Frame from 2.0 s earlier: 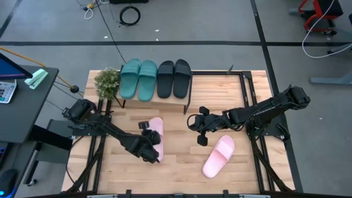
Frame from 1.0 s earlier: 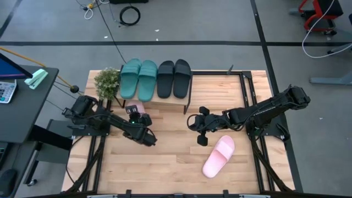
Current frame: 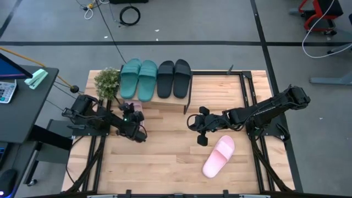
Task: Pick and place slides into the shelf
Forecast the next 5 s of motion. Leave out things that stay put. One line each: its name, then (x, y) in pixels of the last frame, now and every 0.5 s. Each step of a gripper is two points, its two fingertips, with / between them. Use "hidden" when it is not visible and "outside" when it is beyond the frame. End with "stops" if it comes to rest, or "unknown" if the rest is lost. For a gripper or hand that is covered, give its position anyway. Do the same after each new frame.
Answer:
pink slide: (219, 156) (219, 156) (219, 156) (219, 156) (219, 156) (219, 156) (218, 156) (221, 153) (220, 145) (211, 142) (190, 137)
robot's left gripper: (133, 104)/(133, 104) (134, 104)/(135, 105) (138, 107)/(140, 113) (143, 105)/(145, 110) (148, 103)/(149, 107) (148, 99)/(150, 102) (149, 99)/(151, 102) (150, 99)/(152, 102) (150, 99)/(152, 102) (150, 99)/(152, 102) (143, 96)/(145, 98)
robot's right gripper: (189, 128)/(189, 128) (189, 128)/(189, 128) (189, 128)/(189, 128) (192, 144)/(191, 142) (208, 155)/(209, 151) (217, 162)/(219, 159) (222, 155)/(225, 152) (225, 151)/(227, 148) (226, 138)/(227, 137) (222, 133)/(222, 133) (193, 132)/(193, 132)

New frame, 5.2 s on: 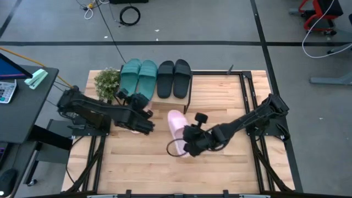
pink slide: (179, 133) (174, 131) (168, 128) (165, 121) (161, 118) stops
robot's left gripper: (141, 93)/(142, 95) (128, 82)/(130, 84) (127, 81)/(129, 83) (127, 81)/(129, 83) (127, 81)/(129, 83) (127, 83)/(129, 84) (133, 105)/(134, 105) (140, 122)/(140, 122) (143, 124)/(143, 124) (147, 128)/(147, 128) (149, 128)/(149, 128)
robot's right gripper: (185, 127)/(185, 127) (169, 125)/(169, 125) (167, 122)/(167, 122) (167, 114)/(167, 114) (163, 112)/(164, 110) (161, 115)/(163, 111) (167, 134)/(167, 134) (167, 130)/(167, 130) (167, 127)/(167, 127) (167, 130)/(167, 130) (166, 136)/(166, 136)

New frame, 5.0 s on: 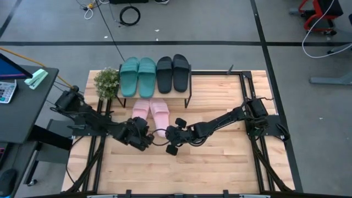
pink slide: (139, 115) (138, 113) (137, 110) (135, 108) stops
pink slide: (160, 117) (160, 117) (161, 116) (161, 116) (162, 116) (163, 116) (163, 116) (162, 115) (159, 110) (157, 108) (156, 107)
robot's left gripper: (149, 128)/(149, 128) (149, 122)/(149, 122) (147, 112)/(147, 112) (148, 105)/(148, 105) (151, 109)/(151, 109) (152, 112)/(152, 112) (140, 107)/(140, 107) (141, 100)/(142, 100) stops
robot's right gripper: (166, 136)/(166, 136) (162, 141)/(162, 141) (162, 139)/(162, 139) (161, 139)/(162, 139) (163, 139)/(163, 139) (170, 139)/(170, 139) (169, 137)/(169, 137) (166, 132)/(166, 132) (166, 113)/(166, 113) (163, 106)/(163, 106) (161, 110)/(161, 110)

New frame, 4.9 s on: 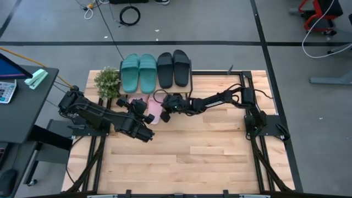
pink slide: (136, 107) (136, 107) (136, 107) (136, 107) (136, 106) (136, 105) (136, 104) (135, 98) stops
robot's left gripper: (141, 99)/(142, 99) (139, 109)/(139, 109) (126, 121)/(127, 121) (115, 120)/(115, 120) (120, 123)/(120, 123) (124, 124)/(124, 124) (132, 121)/(132, 121) (133, 113)/(133, 113) (134, 111)/(134, 111) (138, 118)/(138, 118) (139, 112)/(140, 113)
robot's right gripper: (161, 106)/(161, 106) (157, 129)/(157, 129) (158, 133)/(158, 133) (157, 132)/(157, 132) (158, 133)/(158, 133) (160, 135)/(160, 135) (160, 134)/(160, 134) (160, 134)/(160, 134) (160, 134)/(160, 134) (161, 141)/(161, 141) (158, 128)/(158, 128)

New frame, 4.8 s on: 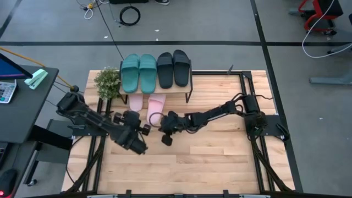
pink slide: (156, 107) (156, 107) (155, 102) (155, 96) stops
robot's left gripper: (138, 116)/(138, 116) (142, 110)/(142, 110) (143, 108)/(143, 108) (143, 108)/(143, 108) (143, 108)/(143, 108) (143, 108)/(143, 108) (141, 113)/(142, 114) (132, 98)/(132, 99) (122, 88)/(123, 89) (109, 75)/(109, 76) (121, 94)/(122, 95)
robot's right gripper: (158, 131)/(158, 131) (157, 132)/(157, 132) (157, 122)/(157, 122) (158, 112)/(158, 112) (158, 115)/(158, 115) (156, 119)/(156, 119) (175, 112)/(175, 112) (204, 106)/(204, 105) (229, 95)/(229, 95) (236, 91)/(236, 90) (231, 100)/(231, 100)

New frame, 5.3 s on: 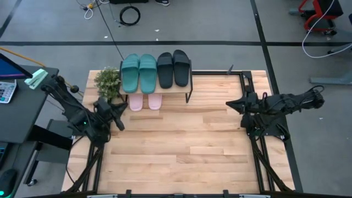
robot's left gripper: (128, 104)/(129, 105) (137, 121)/(138, 122) (146, 121)/(146, 122) (144, 112)/(144, 114) (143, 115)/(143, 116) (141, 107)/(141, 107) (137, 107)/(137, 108) (134, 108)/(134, 109) (137, 110)/(137, 111) stops
robot's right gripper: (226, 104)/(226, 103) (226, 100)/(226, 100) (224, 105)/(224, 104) (221, 107)/(221, 107) (215, 113)/(216, 113) (216, 112)/(216, 111) (218, 111)/(218, 111) stops

